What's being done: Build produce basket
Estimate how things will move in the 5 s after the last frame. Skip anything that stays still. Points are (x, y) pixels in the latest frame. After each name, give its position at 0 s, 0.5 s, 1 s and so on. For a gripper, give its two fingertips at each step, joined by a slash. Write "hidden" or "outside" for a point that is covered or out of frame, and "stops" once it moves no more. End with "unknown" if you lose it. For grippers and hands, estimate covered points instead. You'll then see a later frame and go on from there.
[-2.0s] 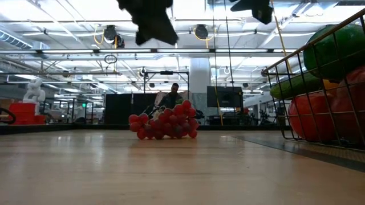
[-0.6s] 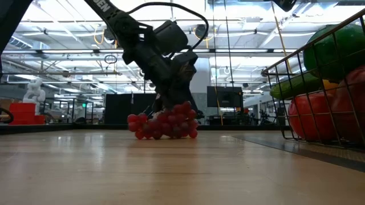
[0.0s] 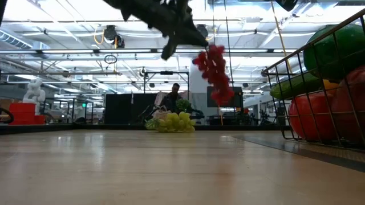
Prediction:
red grape bunch: (214, 73) (212, 25) (198, 2) (198, 0) (207, 1) hidden hidden hidden hidden hidden hidden
robot's left gripper: (208, 44)/(208, 44) outside outside outside outside outside outside outside outside outside outside
robot's right gripper: outside/(264, 5) outside outside outside outside outside outside outside outside outside outside

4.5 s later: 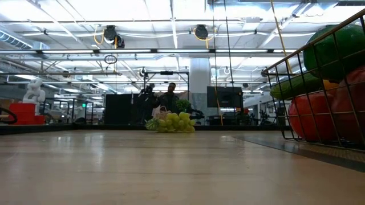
robot's left gripper: outside outside outside outside outside outside outside (158, 47)/(165, 38) (128, 96)/(135, 90) (131, 109)/(142, 102) (147, 122)/(154, 120)
robot's right gripper: outside outside outside outside outside outside outside outside outside/(251, 0) outside/(248, 8) outside/(246, 5)

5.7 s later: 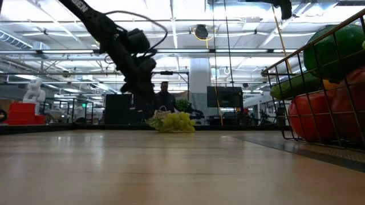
green grape bunch: (173, 123) (173, 123) (173, 123) (173, 122) (175, 118) (176, 114) (184, 87) (197, 46) (209, 5) (203, 2) (206, 2)
robot's left gripper: (152, 101)/(156, 98) (142, 123)/(149, 117) (148, 124)/(157, 117) (154, 123)/(163, 116) (158, 123)/(162, 120) (164, 116)/(164, 116) (174, 72)/(174, 72) (182, 16)/(182, 15) outside outside outside
robot's right gripper: outside/(246, 5) outside/(246, 9) outside/(247, 10) outside/(247, 12) outside/(247, 11) outside/(247, 11) outside/(248, 15) outside/(248, 18) outside/(246, 11) outside outside

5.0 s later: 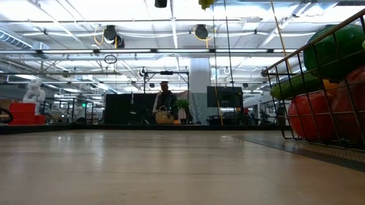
robot's right gripper: outside outside outside outside outside outside outside outside outside/(213, 3) outside outside

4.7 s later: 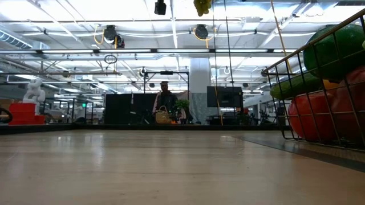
green grape bunch: (202, 5) (204, 3) (198, 8) (198, 7) (197, 8) (197, 8) (197, 8) (211, 11) (223, 8) (226, 1) hidden

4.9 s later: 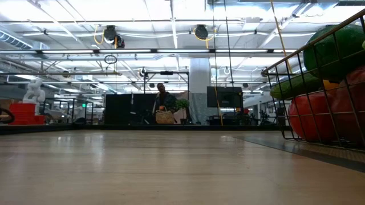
green grape bunch: hidden hidden hidden (252, 6) hidden hidden (288, 32) (297, 37) (306, 41) (311, 44) (311, 45)

